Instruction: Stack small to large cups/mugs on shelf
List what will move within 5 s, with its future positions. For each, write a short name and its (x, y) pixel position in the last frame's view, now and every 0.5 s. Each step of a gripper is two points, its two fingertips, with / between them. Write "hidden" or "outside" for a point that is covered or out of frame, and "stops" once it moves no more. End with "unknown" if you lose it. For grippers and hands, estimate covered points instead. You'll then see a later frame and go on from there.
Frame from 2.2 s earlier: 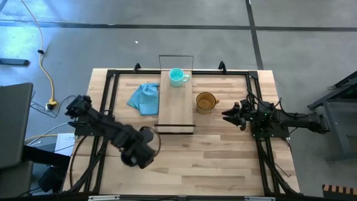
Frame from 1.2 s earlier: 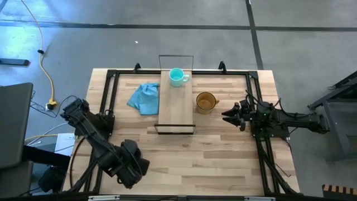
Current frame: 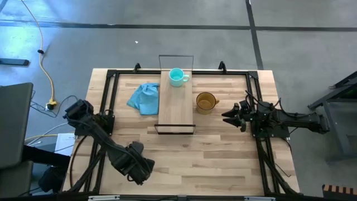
black mug: hidden hidden (129, 158) (129, 158) hidden hidden hidden hidden hidden hidden (156, 151)
robot's left gripper: (137, 160)/(142, 162) (144, 158)/(148, 160) (150, 167)/(153, 171) (154, 162)/(157, 166) (136, 151)/(141, 154) (133, 157)/(138, 159) (135, 162)/(140, 163) (138, 165)/(143, 165) (139, 159)/(140, 160) (144, 152)/(145, 152) (156, 142)/(156, 142)

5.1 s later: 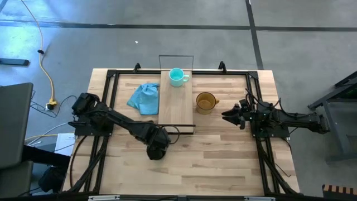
black mug: (156, 151) (156, 162) (155, 161) (155, 161) (155, 160) (155, 162) (153, 163) (152, 161) (153, 155) (160, 146) (167, 109)
robot's left gripper: (155, 142)/(155, 143) (156, 152)/(156, 154) (155, 150)/(156, 153) (148, 149)/(154, 154) (141, 160)/(148, 162) (143, 164)/(150, 165) (143, 162)/(144, 162) (143, 156)/(143, 156) (147, 149)/(147, 149) (153, 139)/(154, 139) (158, 104)/(158, 104)

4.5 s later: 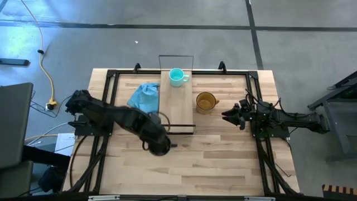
black mug: (160, 146) (167, 109) (169, 93) (172, 87) (174, 89) (177, 91) (177, 91) (177, 94) (176, 94) stops
robot's left gripper: (153, 139)/(154, 139) (158, 104)/(158, 104) (161, 81)/(161, 81) (166, 81)/(167, 81) (171, 84)/(171, 84) (171, 86)/(171, 86) (170, 86)/(170, 86) (171, 89)/(171, 89) (170, 88)/(170, 88) (169, 88)/(169, 89) (167, 89)/(167, 89)

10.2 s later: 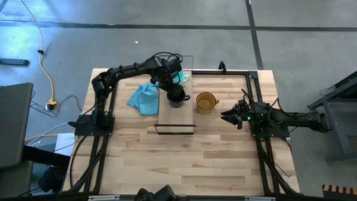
robot's left gripper: (170, 92)/(171, 93) (170, 92)/(171, 93) (169, 92)/(171, 93) (170, 88)/(175, 90) (160, 84)/(165, 87) (179, 75)/(183, 79) (184, 94)/(187, 101) (191, 104)/(194, 112) (192, 105)/(194, 112) (191, 106)/(194, 113) (191, 108)/(194, 115)
robot's right gripper: (221, 117)/(221, 114) (221, 117)/(221, 114) (221, 117)/(221, 114) (221, 117)/(221, 114) (221, 117)/(221, 114) (221, 113)/(221, 110) (222, 111)/(223, 107) (224, 105)/(227, 101) (221, 106)/(224, 100) (217, 105)/(220, 99) (215, 103)/(217, 97)

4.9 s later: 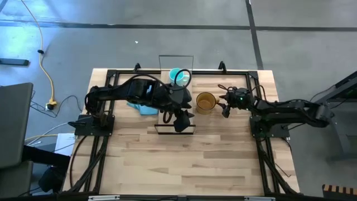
amber glass mug: (206, 103) (205, 103) (203, 103) (203, 103) (203, 103) (205, 103) (208, 105) (206, 105) (204, 106) (201, 108) (196, 113)
robot's right gripper: (215, 103)/(218, 97) (211, 106)/(213, 101) (212, 109)/(213, 103) (212, 105)/(213, 102) (212, 105)/(213, 102) (215, 106)/(215, 104) (219, 107)/(219, 105) (217, 104)/(217, 103) (215, 106)/(215, 105) (213, 109)/(213, 107) (207, 112)/(207, 110)

